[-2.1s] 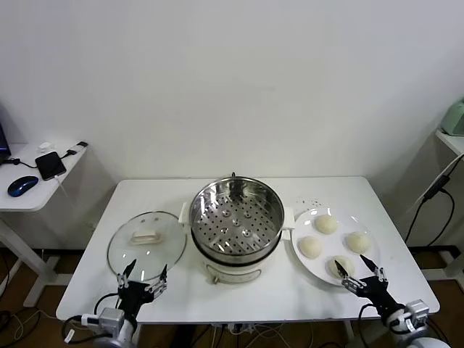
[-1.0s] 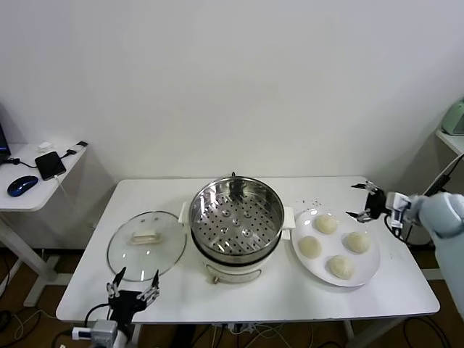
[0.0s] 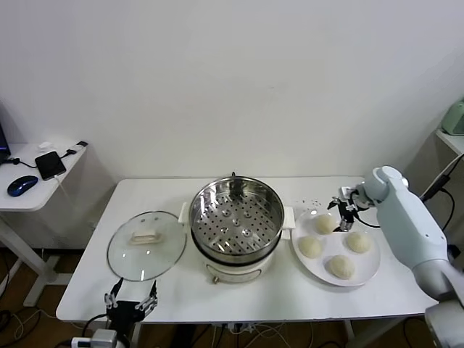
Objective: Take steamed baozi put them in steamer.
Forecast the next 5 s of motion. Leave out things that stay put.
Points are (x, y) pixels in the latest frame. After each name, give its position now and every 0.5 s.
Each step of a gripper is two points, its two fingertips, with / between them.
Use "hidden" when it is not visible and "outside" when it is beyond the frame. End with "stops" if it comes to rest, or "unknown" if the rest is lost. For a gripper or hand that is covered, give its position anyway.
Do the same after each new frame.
white baozi: (326, 224) (326, 224) (325, 224) (328, 214) (296, 187) (259, 165) (240, 182) (236, 198) (231, 201) stops
robot's left gripper: (122, 279)/(154, 281) (122, 280)/(154, 282) (123, 281)/(155, 284) (126, 280)/(158, 282) (123, 273)/(155, 275) (121, 269)/(154, 271) (121, 270)/(153, 271) (120, 271)/(152, 271) (121, 271)/(153, 272) (123, 271)/(155, 271) (127, 270)/(158, 270)
robot's right gripper: (327, 212)/(331, 234) (326, 215)/(331, 237) (326, 219)/(329, 235) (329, 207)/(331, 218) (297, 171)/(300, 183) (243, 164)/(252, 174) (236, 186)/(249, 191) (229, 199)/(242, 203) (223, 197)/(242, 204) (226, 188)/(251, 197) (268, 170)/(289, 191)

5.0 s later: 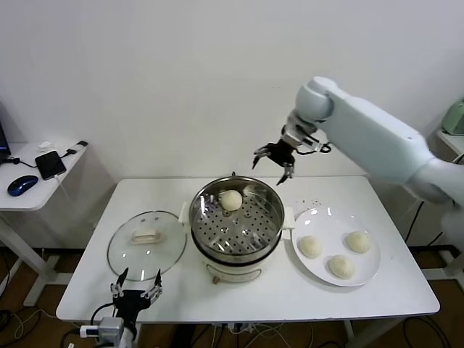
white baozi: (310, 246) (310, 246) (310, 246) (310, 246) (310, 246) (310, 246) (317, 234) (282, 224) (247, 214) (223, 210) (218, 215)
robot's left gripper: (127, 270)/(158, 270) (125, 270)/(157, 271) (124, 275)/(156, 276) (124, 278)/(155, 278) (124, 278)/(155, 279) (125, 278)/(156, 279) (128, 273)/(159, 274) (124, 264)/(155, 266) (122, 261)/(154, 262) (122, 259)/(154, 259) (125, 259)/(157, 259)
robot's right gripper: (268, 170)/(289, 191) (312, 198)/(321, 223) (315, 226)/(322, 251) (309, 234)/(314, 258) (307, 238)/(312, 261) (309, 241)/(312, 256) (318, 228)/(320, 239) (297, 193)/(299, 204) (242, 198)/(243, 209) (215, 215)/(216, 227) (211, 214)/(211, 234)

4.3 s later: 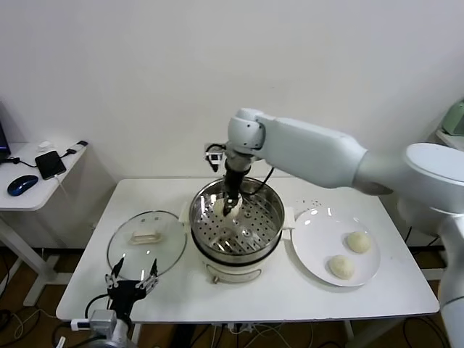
white baozi: (225, 208) (220, 213) (214, 218) (209, 223) stops
white baozi: (341, 267) (341, 267) (341, 267) (341, 267) (341, 267) (341, 267) (341, 267) (339, 266) (341, 263) (322, 225) (288, 195)
robot's left gripper: (122, 260)/(154, 260) (124, 259)/(156, 259) (125, 261)/(157, 261) (127, 263)/(159, 263) (126, 269)/(158, 270) (127, 273)/(158, 273) (127, 273)/(159, 273) (128, 274)/(159, 274) (129, 273)/(159, 273) (128, 269)/(159, 269) (123, 262)/(154, 261)
robot's right gripper: (223, 209)/(223, 220) (211, 217)/(211, 232) (219, 206)/(220, 230) (291, 185)/(295, 210) (340, 228)/(351, 254) (347, 252)/(358, 278) (342, 255)/(352, 281) (337, 257)/(346, 282) (340, 258)/(346, 275) (332, 234)/(337, 248) (277, 178)/(285, 194)

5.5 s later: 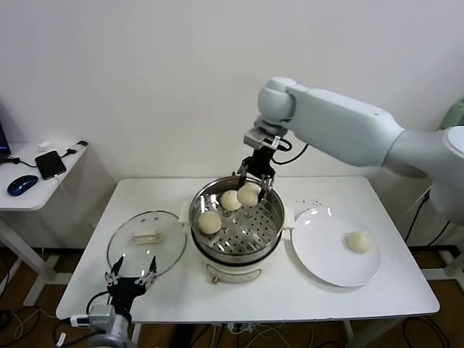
white baozi: (249, 194) (239, 217) (233, 236) (234, 242) stops
white baozi: (358, 242) (358, 242) (358, 242) (358, 242) (358, 242) (358, 242) (358, 242) (358, 242) (358, 242) (359, 240) (346, 221)
robot's left gripper: (122, 258)/(153, 258) (120, 258)/(152, 257) (121, 258)/(152, 257) (122, 258)/(154, 257) (123, 258)/(154, 257) (127, 259)/(159, 258) (129, 264)/(160, 262) (130, 266)/(160, 264) (130, 266)/(160, 264) (130, 266)/(161, 265) (133, 263)/(163, 262)
robot's right gripper: (240, 195)/(259, 206) (227, 225)/(249, 227) (224, 243)/(245, 241) (222, 244)/(250, 242) (240, 204)/(268, 216) (312, 185)/(328, 208) (343, 207)/(355, 230) (351, 226)/(363, 248) (354, 232)/(365, 255) (354, 236)/(363, 253) (349, 222)/(354, 236)

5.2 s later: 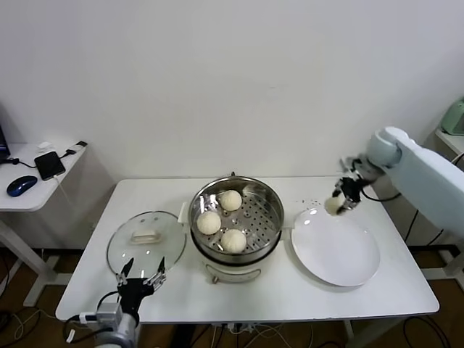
white baozi: (335, 205) (292, 197) (266, 196) (264, 203) (263, 211) (262, 215) stops
robot's left gripper: (132, 261)/(163, 259) (129, 254)/(160, 253) (128, 250)/(159, 249) (128, 250)/(159, 249) (128, 250)/(159, 250) (126, 245)/(157, 242) (125, 240)/(157, 237) (117, 233)/(150, 234) (124, 221)/(145, 237) (139, 226)/(145, 244) (138, 224)/(143, 241)
robot's right gripper: (331, 201)/(336, 215) (283, 179)/(286, 194) (261, 198)/(262, 212) (260, 211)/(261, 225) (263, 206)/(264, 228) (259, 179)/(256, 203) (267, 136)/(250, 156) (335, 173)/(311, 176) (361, 207)/(335, 205) (364, 216)/(338, 213) (363, 219)/(338, 216)

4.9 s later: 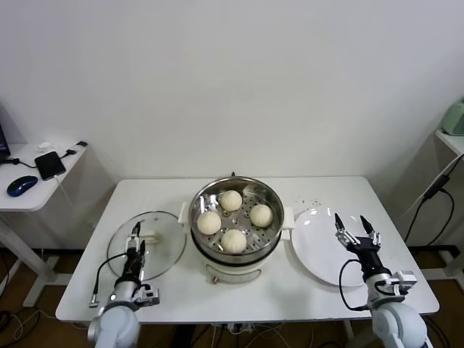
glass lid with white handle: (146, 246) (146, 246) (147, 245) (147, 245) (148, 243) (145, 241) (129, 241) (123, 229) (152, 218) (200, 214) (233, 213)
robot's left gripper: (138, 224)/(143, 242) (135, 222)/(140, 239) (132, 216)/(138, 233) (131, 213)/(138, 230) (135, 219)/(140, 229) (138, 223)/(139, 225) (120, 221)/(121, 222) (100, 207)/(101, 209) (121, 194)/(122, 196) (191, 181)/(192, 183) (222, 183)/(223, 185)
robot's right gripper: (363, 219)/(338, 216) (365, 219)/(339, 215) (365, 220)/(340, 216) (364, 222)/(339, 217) (364, 222)/(339, 218) (361, 223)/(336, 219) (365, 224)/(339, 219) (373, 228)/(347, 223) (376, 233)/(350, 229) (372, 234)/(346, 229) (368, 234)/(343, 229)

